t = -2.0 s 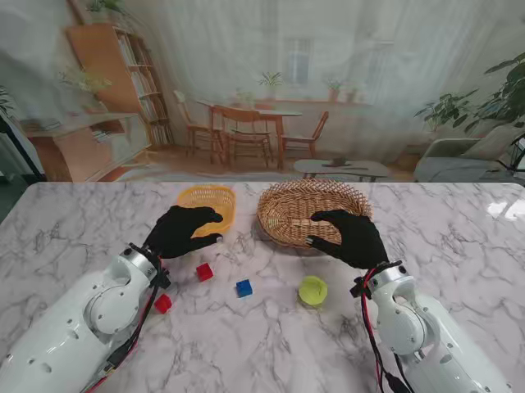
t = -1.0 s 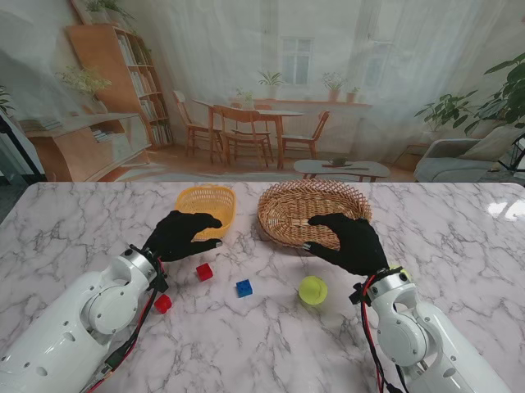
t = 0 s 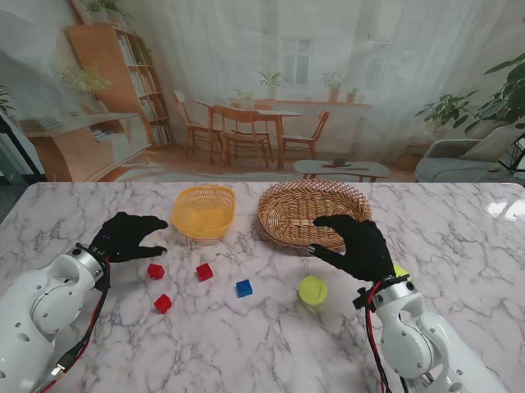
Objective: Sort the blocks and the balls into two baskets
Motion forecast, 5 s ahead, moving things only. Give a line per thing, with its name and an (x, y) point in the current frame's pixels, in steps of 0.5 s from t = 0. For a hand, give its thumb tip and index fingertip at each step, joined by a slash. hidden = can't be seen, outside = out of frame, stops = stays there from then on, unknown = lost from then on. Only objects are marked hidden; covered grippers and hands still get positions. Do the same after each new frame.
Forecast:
red block: (156, 271) (156, 271) (156, 271) (155, 270) (156, 268) (159, 258) (164, 236) (169, 214) (192, 200) (202, 208) (212, 221)
left black-gloved robot hand: (165, 251)/(167, 225) (164, 266)/(168, 238) (160, 277)/(169, 249) (156, 279)/(168, 251) (154, 275)/(164, 258) (157, 265)/(166, 250) (161, 242)/(171, 228) (165, 219)/(176, 206) (189, 205)/(199, 192) (202, 210)/(205, 196) (203, 207)/(207, 185)

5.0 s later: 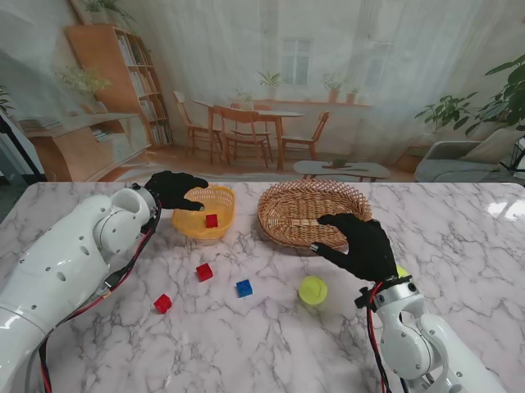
left black-gloved robot hand: (203, 207)/(207, 185) (197, 213)/(202, 193) (197, 237)/(203, 216) (215, 269)/(222, 247) (217, 280)/(224, 260) (211, 285)/(218, 262) (209, 292)/(217, 265) (206, 292)/(218, 266) (206, 284)/(220, 265) (206, 282)/(221, 264) (204, 278)/(219, 262)

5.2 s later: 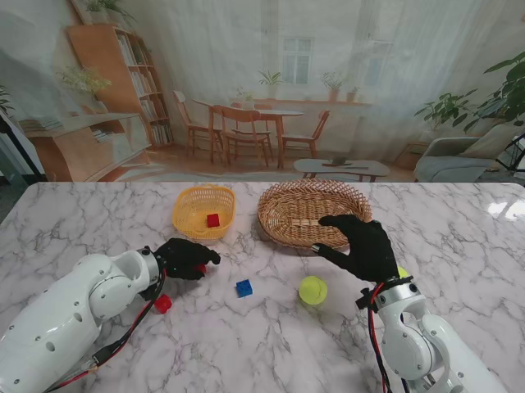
red block: (199, 269) (201, 248) (202, 231) hidden hidden (214, 215) hidden hidden (213, 214) stops
left black-gloved robot hand: (203, 276)/(218, 261) (205, 255)/(219, 240) (207, 234)/(220, 220) (211, 224)/(221, 210) (214, 213)/(222, 199) (213, 218)/(222, 196) (224, 238)/(236, 213) (236, 267)/(251, 238) (242, 294)/(262, 260) (248, 298)/(260, 265) (247, 298)/(261, 270)

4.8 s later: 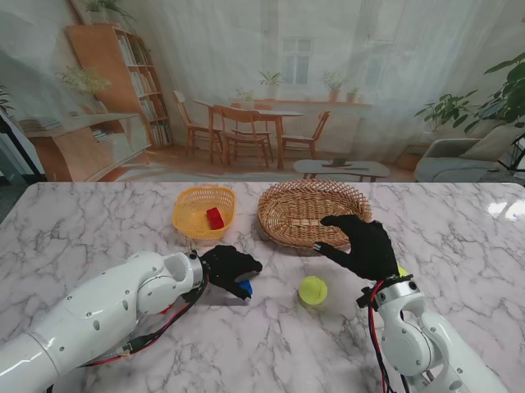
blue block: (244, 288) (244, 285) (245, 280) (240, 279) (235, 265) (226, 234) (210, 214) (203, 210) (196, 224) stops
left black-gloved robot hand: (249, 299)/(260, 269) (245, 296)/(262, 273) (245, 289)/(262, 274) (241, 287)/(257, 272) (237, 272)/(253, 256) (227, 242)/(243, 225) (212, 217)/(225, 200) (206, 215)/(217, 197) (203, 219)/(211, 193) (191, 227)/(198, 199) (170, 251)/(179, 219)

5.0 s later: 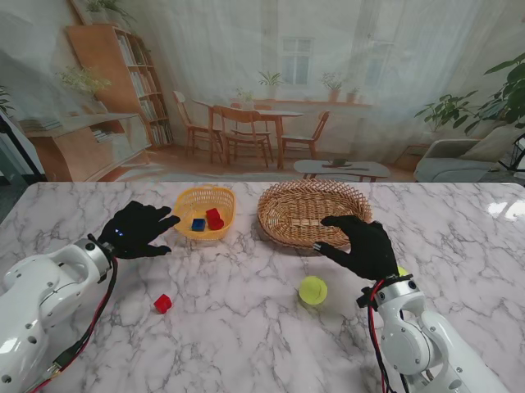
red block: (162, 304) (162, 304) (162, 304) (162, 304) (162, 304) (163, 302) (164, 301) (164, 300) (164, 297) (162, 277) (169, 234)
left black-gloved robot hand: (170, 251)/(179, 219) (161, 276)/(171, 241) (176, 298)/(185, 260) (181, 312)/(189, 274) (174, 316)/(184, 276) (165, 313)/(184, 283) (161, 311)/(181, 282) (163, 309)/(176, 284) (161, 303)/(174, 285) (158, 283)/(171, 265) (167, 241)/(177, 224)

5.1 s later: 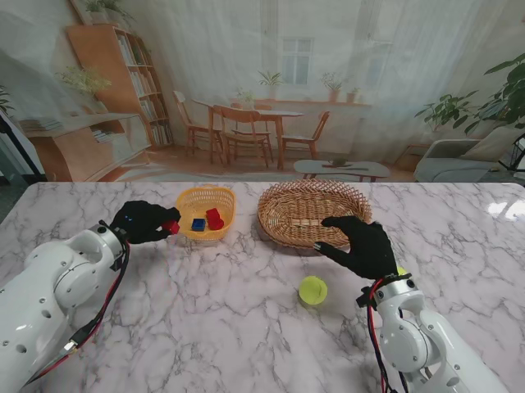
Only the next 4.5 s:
red block: (171, 227) (185, 210) (196, 213) (205, 226) stops
left black-gloved robot hand: (168, 233)/(178, 217) (184, 216)/(193, 200) (192, 213)/(199, 192) (199, 208)/(202, 180) (210, 201)/(210, 172) (221, 222)/(221, 197) (226, 237)/(226, 215) (224, 238)/(224, 217) stops
right black-gloved robot hand: (315, 246)/(322, 222) (315, 246)/(322, 222) (315, 246)/(323, 222) (317, 245)/(324, 222) (319, 245)/(327, 222) (320, 246)/(328, 222) (330, 245)/(339, 221) (351, 248)/(364, 223) (381, 272)/(397, 246) (376, 282)/(390, 252)

